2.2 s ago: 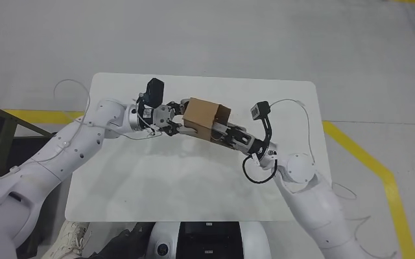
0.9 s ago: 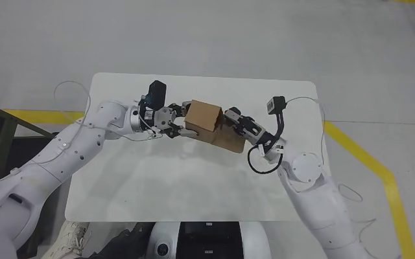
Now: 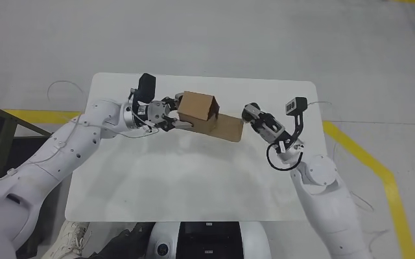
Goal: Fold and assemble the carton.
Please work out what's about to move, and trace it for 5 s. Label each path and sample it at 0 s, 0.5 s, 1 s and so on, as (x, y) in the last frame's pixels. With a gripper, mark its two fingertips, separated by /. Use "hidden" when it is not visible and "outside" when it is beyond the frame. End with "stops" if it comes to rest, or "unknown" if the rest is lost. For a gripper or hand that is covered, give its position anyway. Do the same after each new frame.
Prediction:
robot's left gripper: (192, 98)/(192, 126) (188, 95)/(189, 123) (189, 94)/(189, 122) (192, 98)/(192, 126) (195, 101)/(195, 129) stops
robot's right gripper: (245, 106)/(245, 106) (239, 113)/(237, 118) (238, 119)/(234, 124) (231, 121)/(227, 124) (225, 120)/(223, 124) (220, 120)/(218, 124) stops

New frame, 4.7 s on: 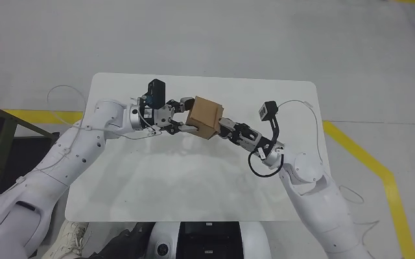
robot's left gripper: (196, 102)/(198, 131) (196, 101)/(197, 130) (196, 102)/(197, 131) (196, 102)/(197, 131) (195, 101)/(197, 130) (195, 102)/(196, 129) (192, 97)/(194, 136) (195, 99)/(194, 142) (197, 107)/(196, 134) (194, 103)/(193, 130) (192, 101)/(192, 129)
robot's right gripper: (220, 120)/(219, 124) (222, 120)/(221, 122) (223, 118)/(221, 122) (231, 114)/(222, 132) (225, 118)/(224, 120) (227, 118)/(227, 118) (228, 118)/(228, 118) (224, 119)/(224, 119) (226, 117)/(226, 117) (251, 105)/(233, 120) (240, 109)/(232, 116)

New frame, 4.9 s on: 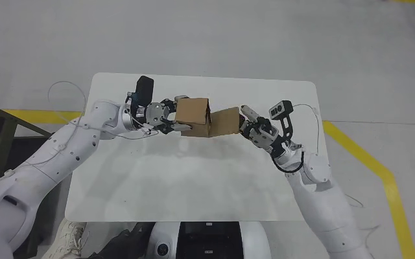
robot's right gripper: (244, 107)/(230, 119) (231, 114)/(231, 114) (226, 116)/(222, 120) (220, 118)/(218, 123) (217, 118)/(216, 123) (219, 115)/(219, 120) (217, 117)/(216, 123) (213, 120)/(213, 128) (211, 121)/(213, 127) (217, 118)/(216, 123) (217, 120)/(215, 125)

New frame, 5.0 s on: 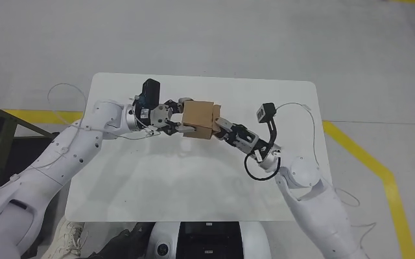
brown cardboard carton: (200, 120) (199, 120) (199, 121) (199, 121) (199, 120) (200, 121) (203, 126) (209, 126) (203, 126) (199, 138) (199, 138)
robot's left gripper: (195, 103)/(195, 131) (196, 103)/(196, 131) (196, 103)/(196, 131) (197, 104)/(197, 131) (197, 105)/(197, 132) (196, 105)/(197, 131) (199, 115)/(201, 137) (202, 114)/(206, 135) (195, 108)/(200, 137) (187, 97)/(194, 130) (158, 79)/(169, 111)
robot's right gripper: (217, 120)/(215, 125) (213, 120)/(212, 123) (212, 119)/(212, 124) (210, 119)/(209, 125) (219, 113)/(216, 120) (226, 108)/(218, 120) (261, 105)/(238, 120) (263, 109)/(238, 122) (263, 106)/(241, 120) (266, 104)/(244, 119) (266, 103)/(267, 110)

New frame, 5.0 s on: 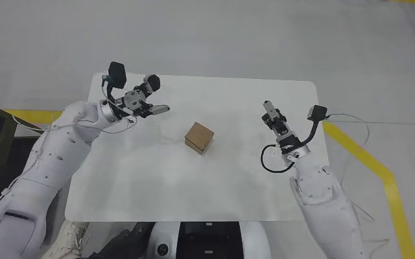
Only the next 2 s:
robot's left gripper: (158, 79)/(169, 111) (136, 77)/(147, 108) stops
robot's right gripper: (266, 103)/(267, 110) (276, 108)/(290, 110) (279, 104)/(294, 107) stops

